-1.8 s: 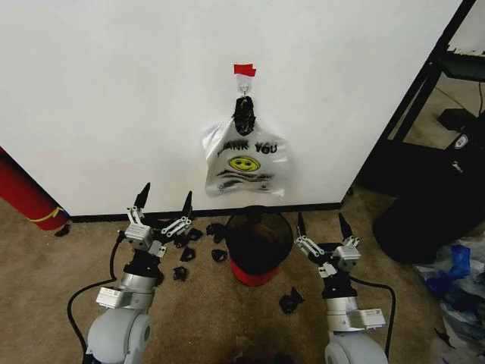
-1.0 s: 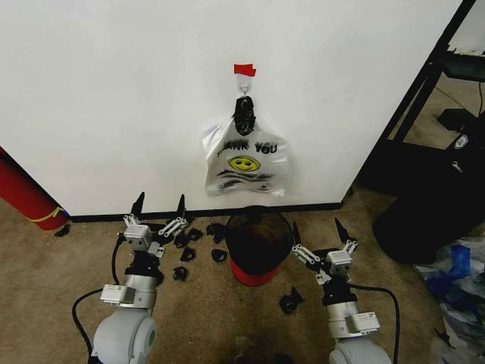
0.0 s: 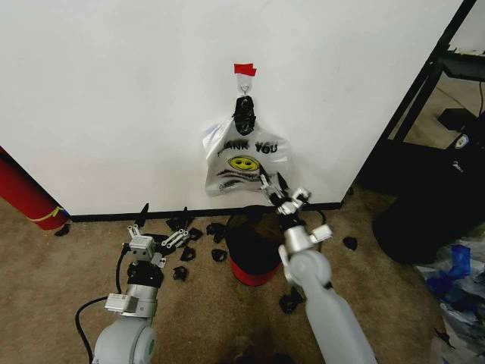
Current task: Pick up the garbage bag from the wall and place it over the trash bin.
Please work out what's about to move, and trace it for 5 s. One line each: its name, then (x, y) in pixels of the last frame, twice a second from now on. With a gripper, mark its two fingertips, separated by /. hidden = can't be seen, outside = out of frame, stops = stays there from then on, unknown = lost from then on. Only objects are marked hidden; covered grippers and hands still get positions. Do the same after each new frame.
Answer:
translucent smiley garbage bag with blue handles: (246, 158) (246, 158) (246, 158) (246, 158) (246, 158) (246, 158) (246, 158) (243, 158) (241, 158) (249, 163) (252, 171)
robot's left gripper: (149, 205)/(184, 208) (150, 207)/(185, 210) (148, 211)/(183, 214) (147, 213)/(183, 215) (148, 212)/(184, 215) (148, 212)/(184, 214) (150, 212)/(185, 215) (147, 211)/(183, 213) (144, 211)/(181, 213) stops
robot's right gripper: (279, 176)/(264, 171) (257, 143)/(245, 137) (257, 138)/(248, 134) (250, 135)/(242, 133) (251, 132)/(242, 130) (246, 129)/(242, 128) (248, 127)/(248, 127) (230, 149)/(230, 149) (241, 188)/(241, 188) (258, 221)/(258, 221) (275, 250)/(275, 250)

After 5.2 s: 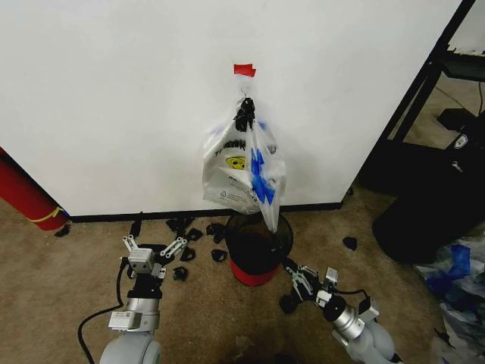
translucent smiley garbage bag with blue handles: (252, 174) (258, 179) (255, 178) (252, 178) (250, 177) (250, 177) (249, 178) (247, 179) (247, 180) (244, 179) (242, 180)
robot's left gripper: (142, 214)/(180, 215) (143, 214)/(181, 216) (163, 198)/(199, 206) (209, 180)/(239, 198) (211, 174)/(239, 189) (218, 177)/(245, 193) (219, 177)/(237, 188) (219, 184)/(222, 186) (223, 192)/(223, 192) (227, 185)/(227, 185) (238, 187)/(238, 187)
robot's right gripper: (280, 257)/(280, 257) (285, 275)/(285, 275) (280, 232)/(280, 232) (261, 242)/(261, 242) (254, 244)/(254, 244) (251, 244)/(251, 244) (252, 243)/(252, 243) (255, 245)/(255, 245) (264, 248)/(264, 248) (283, 245)/(281, 249) (284, 186)/(266, 197)

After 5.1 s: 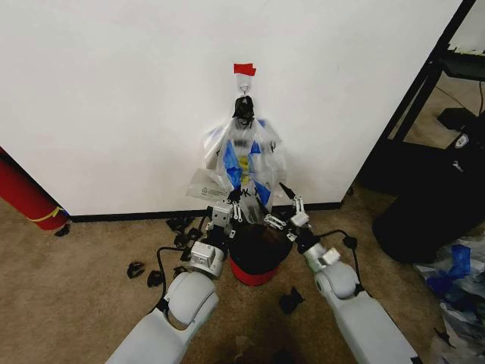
translucent smiley garbage bag with blue handles: (241, 180) (242, 180) (245, 179) (249, 180) (252, 187) (251, 200) (252, 213) (249, 208) (253, 212) (256, 227) (259, 235)
robot's left gripper: (239, 187)/(239, 187) (240, 187)/(240, 187) (238, 190)/(238, 190) (238, 193)/(238, 193) (220, 199)/(221, 199) (207, 207)/(207, 207) (203, 213)/(203, 213) (198, 196)/(198, 196) (208, 207)/(208, 207) (219, 222)/(219, 222) (218, 232)/(218, 232)
robot's right gripper: (280, 186)/(260, 200) (275, 178)/(254, 198) (274, 177)/(262, 188) (279, 183)/(279, 183) (280, 198)/(280, 198) (291, 234)/(291, 234) (295, 246)/(295, 246) (294, 226)/(294, 226) (300, 210)/(300, 211) (288, 224)/(288, 225) (304, 242)/(304, 243)

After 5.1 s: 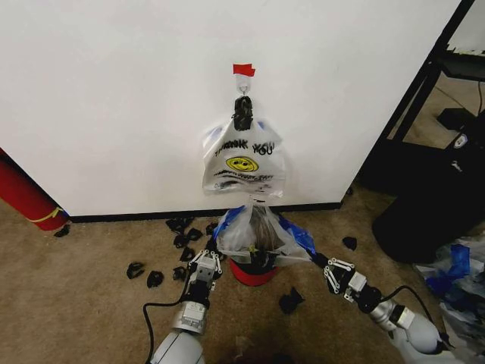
robot's left gripper: (215, 234)/(215, 234) (212, 247)/(212, 247) (209, 253)/(209, 253) (209, 254)/(209, 255) (211, 255)/(212, 255) (202, 244)/(215, 252) (200, 237)/(225, 258) (200, 222)/(227, 243) (221, 187)/(241, 211) (260, 177)/(270, 202) (262, 182)/(270, 205)
robot's right gripper: (307, 249)/(307, 249) (299, 272)/(299, 272) (304, 259)/(304, 259) (308, 253)/(308, 253) (302, 246)/(302, 246) (325, 256)/(319, 259) (344, 245)/(325, 250) (322, 247)/(307, 264) (336, 198)/(310, 211) (368, 187)/(332, 194) (382, 193)/(342, 197)

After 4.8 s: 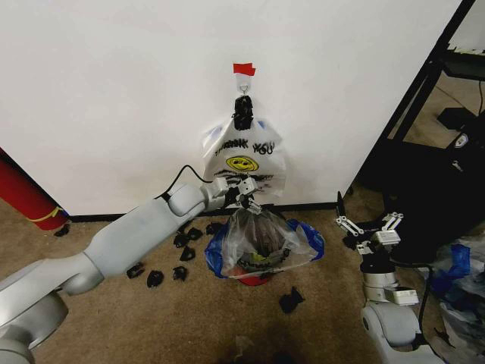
translucent smiley garbage bag with blue handles: (262, 245) (261, 246) (260, 247) (259, 251) (258, 255) (259, 256) stops
black mesh trash bin with red base: (258, 245) (258, 246) (258, 247) (256, 250) (254, 253) (252, 255) (250, 258) stops
robot's left gripper: (263, 178)/(273, 203) (261, 190)/(267, 214) (259, 199)/(262, 215) (256, 209)/(257, 213) (242, 216)/(242, 217) (218, 211)/(219, 211) (206, 245)/(207, 244) (221, 249)/(222, 249) (210, 220)/(225, 220) (225, 235)/(252, 242) (233, 240)/(247, 245)
robot's right gripper: (379, 190)/(340, 195) (380, 197)/(340, 201) (378, 203)/(337, 207) (376, 207)/(336, 211) (371, 210)/(332, 214) (364, 212)/(327, 217) (349, 217)/(315, 224) (351, 220)/(316, 227) (347, 223)/(313, 230) (343, 224)/(310, 231) (338, 225)/(305, 233)

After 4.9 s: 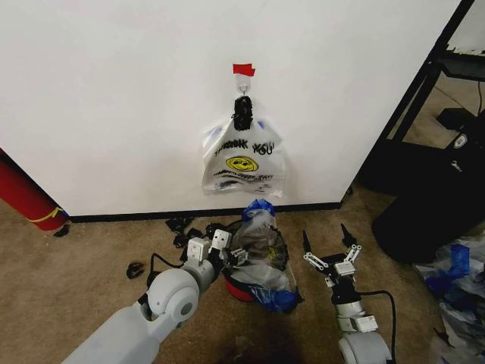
translucent smiley garbage bag with blue handles: (262, 257) (262, 257) (262, 258) (259, 256) (261, 256) (261, 256) (264, 257) (268, 250) (269, 239) (270, 230) (271, 224)
black mesh trash bin with red base: (252, 259) (252, 259) (252, 259) (251, 259) (252, 259) (253, 259) (258, 260) (268, 250) (273, 240) (278, 228) (280, 220)
robot's left gripper: (232, 240)/(249, 245) (232, 245)/(235, 246) (234, 248)/(234, 248) (224, 241)/(224, 242) (229, 239)/(229, 239) (229, 237)/(230, 237) (230, 239)/(231, 239) (232, 234)/(232, 234) (214, 229)/(214, 229) (217, 233)/(217, 233) (199, 234)/(214, 234)
robot's right gripper: (339, 226)/(306, 233) (334, 224)/(302, 232) (332, 225)/(301, 232) (302, 234)/(280, 238) (287, 232)/(268, 237) (284, 239)/(271, 242) (283, 247)/(281, 247) (295, 234)/(295, 234) (302, 230)/(302, 230) (307, 221)/(307, 221) (314, 217)/(314, 217)

